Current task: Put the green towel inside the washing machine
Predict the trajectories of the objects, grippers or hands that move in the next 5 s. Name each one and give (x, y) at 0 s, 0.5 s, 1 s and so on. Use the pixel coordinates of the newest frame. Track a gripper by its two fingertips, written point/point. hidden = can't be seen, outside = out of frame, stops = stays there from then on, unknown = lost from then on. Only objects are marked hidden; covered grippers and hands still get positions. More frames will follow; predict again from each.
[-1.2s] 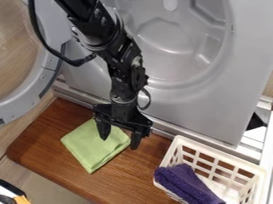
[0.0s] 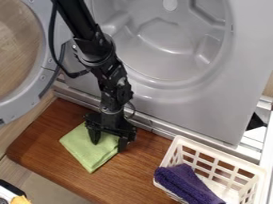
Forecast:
green towel: (91, 145) (91, 144) (92, 144) (91, 157) (105, 156) (126, 131) (137, 100) (150, 77) (162, 64) (165, 63) (164, 63)
black robot gripper: (95, 144)/(121, 152) (100, 142)/(117, 148) (105, 141)/(113, 144) (103, 151)/(111, 153) (111, 145)/(120, 147) (124, 118)/(134, 120) (132, 89)/(142, 91) (147, 65)/(158, 66) (165, 54)/(176, 55) (169, 58)/(186, 60) (163, 62)/(190, 65)

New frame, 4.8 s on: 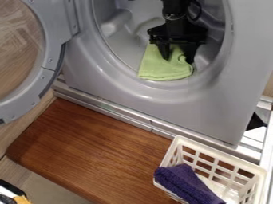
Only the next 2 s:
green towel: (165, 63) (163, 64) (162, 68) (163, 67) (164, 67)
black robot gripper: (166, 60)/(189, 63) (158, 65)/(190, 67) (152, 70)/(184, 72) (136, 73)/(168, 74) (107, 91)/(141, 93)

